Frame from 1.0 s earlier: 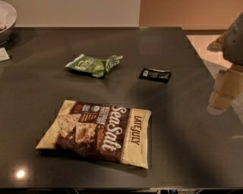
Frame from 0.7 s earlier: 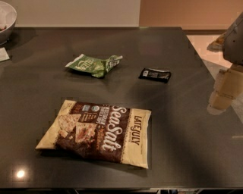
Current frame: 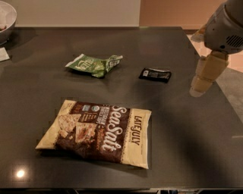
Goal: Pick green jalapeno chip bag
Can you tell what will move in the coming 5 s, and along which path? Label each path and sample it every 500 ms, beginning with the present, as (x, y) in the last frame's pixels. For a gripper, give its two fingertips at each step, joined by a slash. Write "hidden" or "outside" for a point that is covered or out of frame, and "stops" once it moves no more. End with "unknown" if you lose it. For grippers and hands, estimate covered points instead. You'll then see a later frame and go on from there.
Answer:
green jalapeno chip bag: (95, 66) (95, 66) (95, 66) (95, 66) (95, 66) (95, 66) (95, 66) (95, 65) (95, 63) (100, 63) (104, 64)
robot gripper: (195, 94)/(193, 38) (173, 80)/(173, 33) (151, 70)/(154, 30) (136, 71)/(139, 33) (120, 71)/(124, 35) (112, 74)/(115, 40) (107, 76)/(110, 44) (104, 77)/(107, 48) (104, 74)/(107, 53) (108, 68)/(109, 59) (110, 63)/(111, 57)

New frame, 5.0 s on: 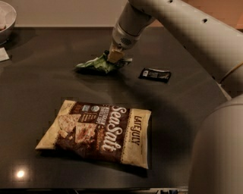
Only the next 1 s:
green jalapeno chip bag: (104, 64) (109, 54) (111, 44)
robot gripper: (110, 63)/(111, 57) (115, 53)/(116, 48) (119, 42)/(119, 38)

